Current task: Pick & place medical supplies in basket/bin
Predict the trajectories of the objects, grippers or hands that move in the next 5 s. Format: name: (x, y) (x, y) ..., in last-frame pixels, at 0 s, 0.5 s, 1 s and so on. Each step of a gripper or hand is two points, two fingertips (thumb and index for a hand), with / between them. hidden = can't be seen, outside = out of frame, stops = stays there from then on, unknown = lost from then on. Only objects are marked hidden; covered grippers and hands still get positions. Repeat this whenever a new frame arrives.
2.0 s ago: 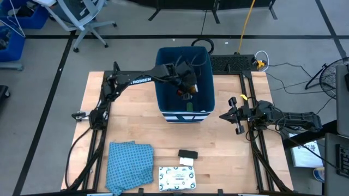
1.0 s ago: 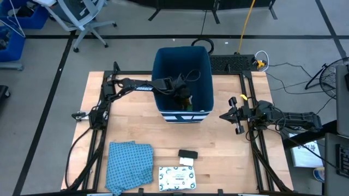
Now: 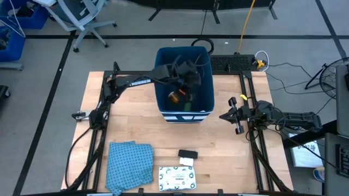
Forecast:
robot's left gripper: (197, 82)/(197, 94) (173, 77)/(174, 86) (153, 88)/(153, 88) (140, 107)/(140, 107) (140, 114)/(140, 114) (141, 114)/(141, 114) (141, 109)/(141, 109) stops
robot's right gripper: (219, 118)/(219, 118) (219, 118)/(219, 118) (219, 118)/(219, 118) (219, 118)/(219, 118) (219, 118)/(219, 118) (218, 118)/(218, 118) (224, 113)/(224, 113) (203, 130)/(203, 130) (196, 153)/(196, 153) (193, 155)/(193, 151) (190, 156)/(191, 147)

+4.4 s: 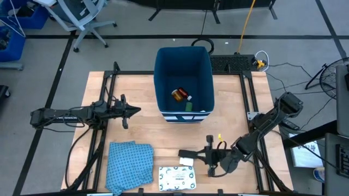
black bandage roll: (188, 154) (188, 154) (187, 155) (187, 155) (186, 154) (193, 149) (214, 134) (218, 133) (220, 131) (211, 116) (184, 83)
robot's right gripper: (193, 156)/(193, 154) (191, 157)/(192, 147) (189, 156)/(190, 147) (189, 157)/(190, 148) (188, 155)/(188, 150) (197, 149)/(196, 144) (217, 135)/(215, 130) (219, 133)/(218, 128) (221, 132)/(219, 127) (213, 117)/(213, 110) (190, 85)/(191, 80)

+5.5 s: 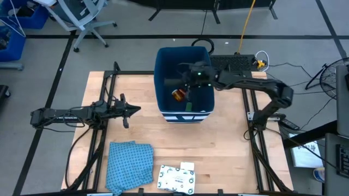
black bandage roll: (174, 83) (177, 90) (179, 94) (178, 93) (179, 88) (182, 81) (178, 90) (177, 94) (181, 101) (185, 105) (185, 105)
robot's right gripper: (178, 84)/(179, 79) (178, 94)/(178, 90) (182, 100)/(182, 96) (181, 99)/(181, 95) (183, 84)/(184, 80) (189, 77)/(190, 73) (182, 94)/(182, 90) (182, 95)/(182, 91) (182, 98)/(183, 90) (183, 87)/(184, 78) (191, 84)/(193, 73)

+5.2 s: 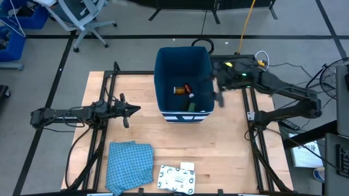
robot's left gripper: (141, 107)/(141, 108) (141, 107)/(141, 108) (141, 107)/(141, 108) (141, 107)/(141, 108) (141, 107)/(141, 108) (141, 108)/(141, 109) (141, 109)/(141, 110) (140, 116)/(140, 116) (154, 139)/(154, 140) (162, 157)/(161, 161) (161, 168)/(157, 178)
robot's right gripper: (200, 92)/(199, 81) (222, 112)/(220, 107) (223, 108)/(223, 108) (226, 115)/(226, 115) (220, 118)/(220, 118) stops

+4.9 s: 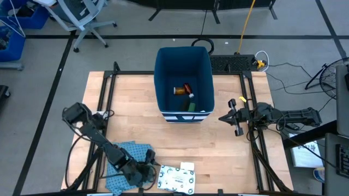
white gauze roll: (187, 166) (187, 166) (187, 161) (186, 155) (185, 147) (183, 140) (182, 133) (181, 130) stops
white patterned wipes pack: (176, 180) (177, 180) (178, 178) (171, 177) (158, 168) (153, 150) (148, 132) (145, 118) (145, 107) (171, 81) (186, 69)
robot's left gripper: (161, 165)/(157, 175) (165, 169)/(161, 178) (165, 172)/(163, 176) (162, 172)/(162, 172) (152, 156)/(152, 156) (134, 133)/(134, 133) (133, 118)/(133, 118) (133, 107)/(133, 107) (126, 97)/(126, 97) (160, 68)/(160, 68) (177, 55)/(177, 55)

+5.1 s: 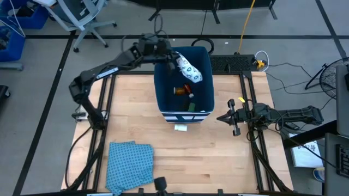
amber pill bottle: (179, 91) (179, 91) (179, 91) (179, 91) (178, 92) (178, 92) (175, 107) (177, 110) stops
dark red bottle with white cap: (189, 90) (189, 90) (189, 90) (188, 91) (188, 91) (187, 91) (185, 96) (184, 97) hidden hidden hidden
white patterned wipes pack: (188, 68) (189, 66) (189, 71) (188, 76) (187, 82) (191, 86) (192, 87) (191, 88) (188, 90) (185, 91) (185, 91)
human hand: outside outside outside outside (166, 195)/(171, 190) (166, 194)/(172, 188) (164, 195)/(169, 188) (163, 194)/(167, 183) outside outside outside
robot's left gripper: (179, 54)/(179, 54) (182, 53)/(182, 53) (184, 59)/(184, 59) (183, 68)/(183, 68) (182, 73)/(182, 73) (191, 78)/(191, 78) (179, 82)/(179, 82) (179, 78)/(178, 82) (171, 56)/(172, 69) (149, 81)/(149, 81) (149, 104)/(149, 104)

